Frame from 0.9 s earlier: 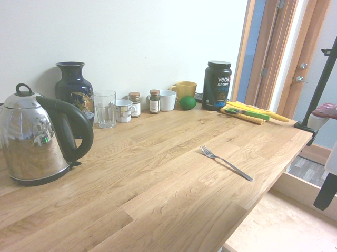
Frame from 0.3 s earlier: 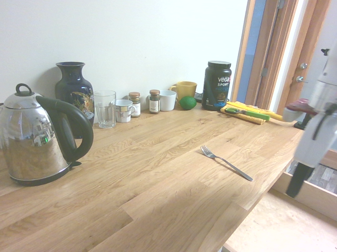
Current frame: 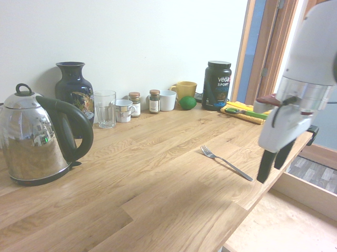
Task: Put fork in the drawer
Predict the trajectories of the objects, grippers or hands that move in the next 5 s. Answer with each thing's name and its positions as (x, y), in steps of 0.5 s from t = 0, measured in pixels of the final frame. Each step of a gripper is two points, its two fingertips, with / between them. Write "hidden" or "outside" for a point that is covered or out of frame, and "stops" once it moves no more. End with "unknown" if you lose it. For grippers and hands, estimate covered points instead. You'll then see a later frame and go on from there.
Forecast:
silver fork: (225, 162) (225, 162) (225, 162) (225, 162) (225, 162) (225, 162) (225, 162) (222, 162) (219, 162) (225, 156) (232, 148)
robot gripper with black fingers: (261, 182)/(277, 168) (233, 167)/(253, 156) (223, 165)/(242, 155) (213, 164)/(232, 155) (212, 164)/(229, 156) (211, 163)/(226, 156) (211, 162)/(222, 157) (211, 161)/(217, 159) (212, 161)/(216, 159) (218, 154)/(221, 153) (225, 146)/(229, 145)

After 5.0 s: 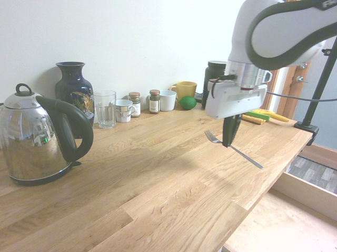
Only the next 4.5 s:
silver fork: (232, 148) (279, 178) (301, 199) (306, 215) (311, 231) (303, 235) (296, 236) (295, 237) (291, 242) (291, 243)
robot gripper with black fingers: (225, 146)/(229, 145) (272, 176)/(275, 173) (294, 198)/(298, 195) (300, 215)/(304, 212) (307, 232)/(310, 229) (299, 236)/(303, 233) (292, 237)/(296, 234) (292, 237)/(297, 233) (289, 247)/(297, 240) (291, 251)/(303, 243)

